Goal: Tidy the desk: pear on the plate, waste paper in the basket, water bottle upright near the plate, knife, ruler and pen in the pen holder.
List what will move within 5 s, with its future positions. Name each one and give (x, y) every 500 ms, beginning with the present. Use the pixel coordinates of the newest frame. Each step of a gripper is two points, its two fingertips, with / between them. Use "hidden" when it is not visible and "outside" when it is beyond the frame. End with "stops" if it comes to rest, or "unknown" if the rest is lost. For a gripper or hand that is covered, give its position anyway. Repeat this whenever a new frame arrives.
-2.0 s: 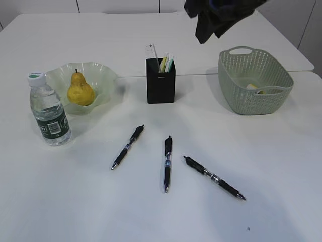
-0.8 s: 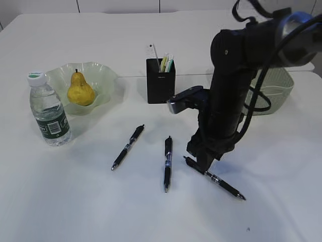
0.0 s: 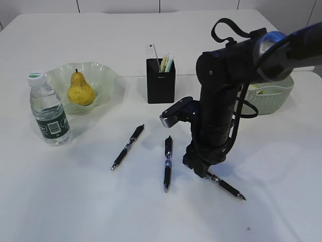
black pen: (214, 178) (214, 178) (214, 178) (214, 178) (214, 178) (212, 177) (194, 141) (174, 94) (161, 56) (158, 45) (159, 47)
robot's right gripper: (200, 175)/(210, 163) (199, 175)/(210, 164) (199, 175)/(209, 164) (200, 181)/(211, 170) (203, 180)/(211, 172) (204, 179)/(209, 174) (187, 141)/(191, 137) (159, 81)/(164, 79) (149, 47)/(153, 45) (161, 26)/(165, 24) (159, 34)/(164, 33)

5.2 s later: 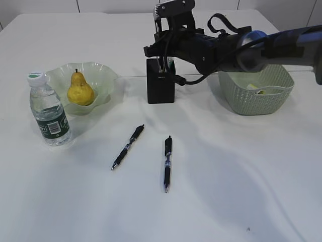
black pen: (160, 47) (160, 57) (158, 74) (157, 78) stops
robot's right gripper: (159, 38)/(163, 36) (158, 49)/(163, 47) (155, 59)/(169, 55) (161, 45)/(175, 42) (169, 79)/(186, 78) (164, 117)/(183, 118) (166, 136)/(185, 136) (168, 140)/(186, 140) (162, 150)/(180, 151) (158, 154)/(176, 155) (157, 152)/(175, 154)

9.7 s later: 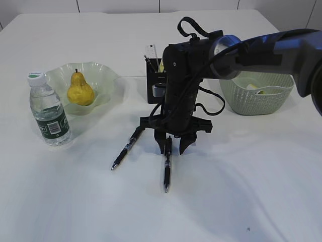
black pen: (168, 164) (170, 164) (172, 165) (171, 157) (160, 116) (154, 63) (153, 29) (163, 27) (162, 43) (163, 56) (163, 66)
robot's right gripper: (162, 151)/(179, 151) (166, 156)/(184, 156) (165, 161)/(182, 162) (170, 161)/(175, 161) (156, 125)/(160, 125) (155, 54)/(160, 53) (150, 14)/(155, 14) (162, 20)/(166, 19) (160, 32)/(163, 31) (162, 44)/(166, 43) (162, 53)/(165, 52)

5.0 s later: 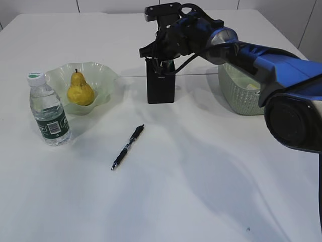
black pen: (163, 67) (162, 69) (160, 72) stops
robot's left gripper: outside outside outside outside outside outside (17, 27)/(41, 33) (61, 74)/(81, 80) (101, 114)/(117, 121) (123, 122)/(138, 128) (122, 141)/(136, 147)
robot's right gripper: (162, 53)/(165, 52) (162, 56)/(169, 55) (162, 55)/(171, 54) (168, 53)/(179, 52) (182, 22)/(195, 22) outside outside (265, 10)/(283, 4) (285, 2)/outside outside outside

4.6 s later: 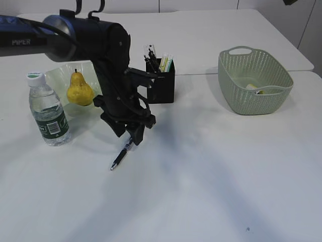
black pen: (128, 147) (128, 147) (128, 147) (128, 148) (129, 146) (129, 141) (133, 102) (135, 44) (139, 21) (145, 23) (152, 26)
robot's left gripper: (123, 132)/(137, 137) (122, 144)/(136, 150) (123, 144)/(137, 149) (127, 145)/(134, 148) (129, 145)/(131, 146) (127, 142)/(130, 143) (132, 103)/(135, 104) (134, 40)/(137, 41) (139, 11)/(142, 12) (142, 11)/(145, 12) (152, 26)/(155, 27)

